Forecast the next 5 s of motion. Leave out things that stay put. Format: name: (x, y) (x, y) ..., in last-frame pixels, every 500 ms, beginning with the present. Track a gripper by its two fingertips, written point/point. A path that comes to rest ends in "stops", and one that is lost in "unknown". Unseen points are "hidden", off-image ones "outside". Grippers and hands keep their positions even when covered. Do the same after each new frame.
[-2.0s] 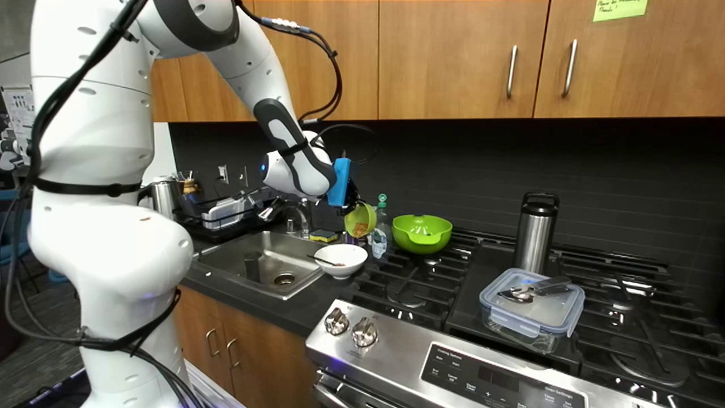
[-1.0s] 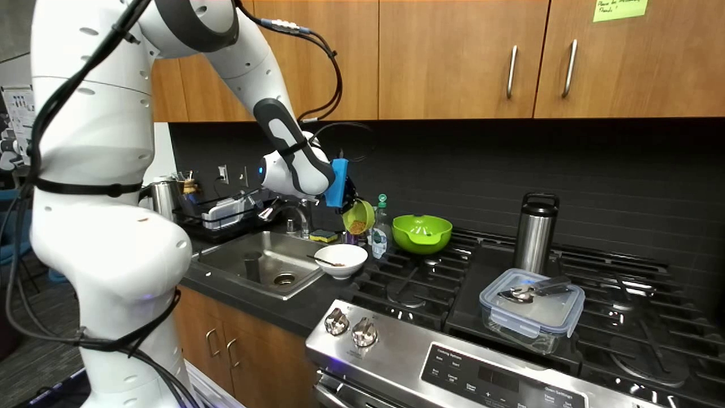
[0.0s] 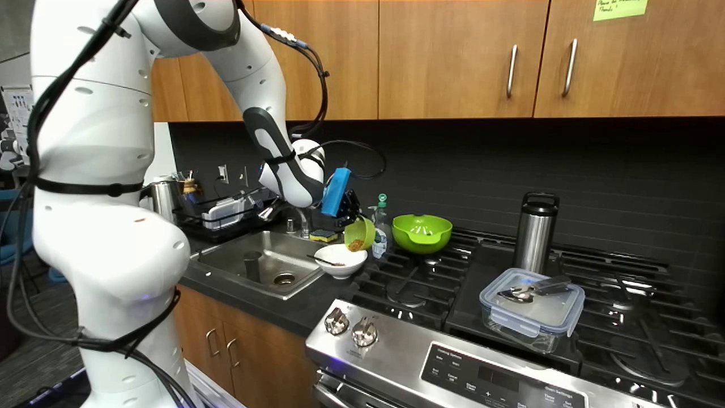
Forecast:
gripper: (365, 217)/(364, 218) (366, 223)/(365, 224) (364, 229)/(364, 229) (364, 230)/(363, 231) (366, 230)/(365, 231) (365, 231)/(364, 232) (365, 232)/(363, 232) (373, 231)/(372, 232) (372, 235)/(370, 235) (382, 239)/(381, 239) (379, 238)/(378, 238)

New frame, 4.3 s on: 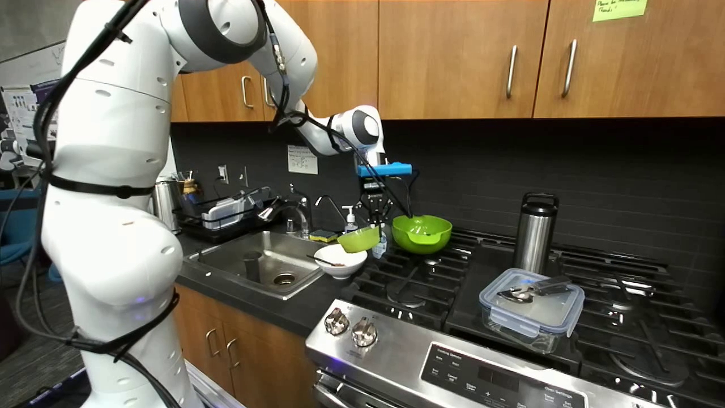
small green bowl with food: (359, 239) (361, 239) (362, 238) (368, 241) (374, 249) (378, 257) (382, 265) (385, 273) stops
gripper: (379, 237)/(377, 237) (381, 239)/(379, 240) (380, 237)/(378, 237) (389, 240)/(387, 240) (395, 248)/(393, 248) (398, 257)/(397, 257) (404, 267)/(403, 267) (406, 275)/(404, 275) (409, 278)/(406, 278) (419, 275)/(399, 273) (424, 256)/(392, 252)

